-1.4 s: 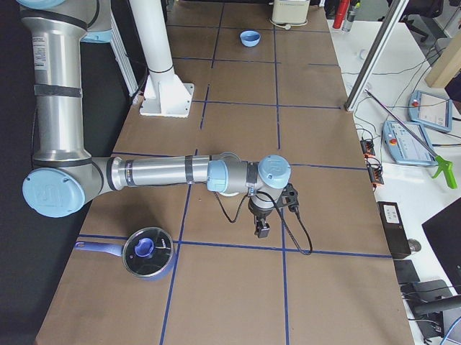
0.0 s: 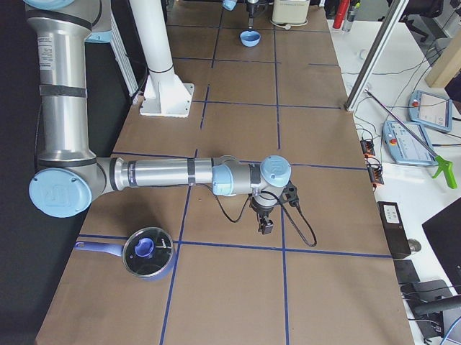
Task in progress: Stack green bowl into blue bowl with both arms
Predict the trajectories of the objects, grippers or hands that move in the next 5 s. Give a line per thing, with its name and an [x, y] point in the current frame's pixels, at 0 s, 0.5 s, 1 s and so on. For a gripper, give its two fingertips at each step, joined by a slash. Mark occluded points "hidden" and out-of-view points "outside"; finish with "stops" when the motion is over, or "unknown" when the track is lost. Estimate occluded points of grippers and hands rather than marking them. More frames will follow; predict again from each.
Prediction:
blue bowl: [250, 38] [252, 51] [254, 64] [256, 77] [250, 87] [244, 97] stops
green bowl: [229, 185] hidden hidden hidden hidden hidden hidden [229, 185] [229, 185] [229, 183] [236, 158]
left gripper: [267, 234]/[262, 230] [266, 233]/[261, 230] [266, 233]/[261, 230] [265, 233]/[260, 229] [265, 231]/[260, 228] [265, 230]/[260, 226] [259, 219]/[256, 213] [251, 206]/[250, 198] [232, 210]/[232, 201] [228, 209]/[228, 201] [236, 178]/[236, 172]
right gripper: [251, 31]/[251, 28] [252, 45]/[252, 42] [253, 60]/[253, 57] [253, 74]/[253, 71] [248, 82]/[248, 79] [242, 90]/[242, 87] [246, 81]/[244, 78] [251, 70]/[247, 67] [251, 70]/[246, 67] [251, 69]/[247, 67] [251, 66]/[247, 63]

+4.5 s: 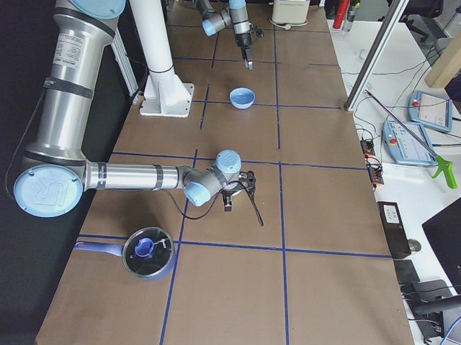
green bowl: [229, 185] [236, 159] [242, 134] [242, 113] [243, 91] hidden hidden hidden hidden [243, 95] [243, 95]
left gripper: [228, 211]/[228, 203] [235, 180]/[235, 174] [240, 150]/[240, 146] [239, 124]/[240, 120] [238, 98]/[239, 95] [242, 110]/[243, 107] [246, 124]/[246, 120] [250, 140]/[250, 135] [260, 190]/[258, 185] [270, 240]/[266, 235] [271, 253]/[267, 248]
right gripper: [251, 69]/[247, 67] [251, 66]/[247, 64] [252, 62]/[248, 60] [255, 56]/[251, 56] [258, 50]/[253, 51] [257, 51]/[254, 51] [256, 52]/[254, 50] [255, 53]/[254, 50] outside outside outside

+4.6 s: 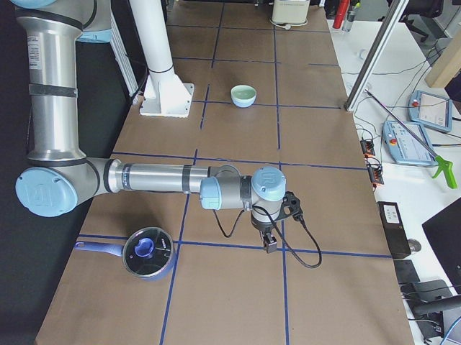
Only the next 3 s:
left gripper: [272, 252]/[268, 247] [271, 253]/[266, 249] [269, 254]/[264, 250] [265, 254]/[262, 250] [260, 253]/[259, 248] [260, 251]/[260, 246] [261, 250]/[261, 244]

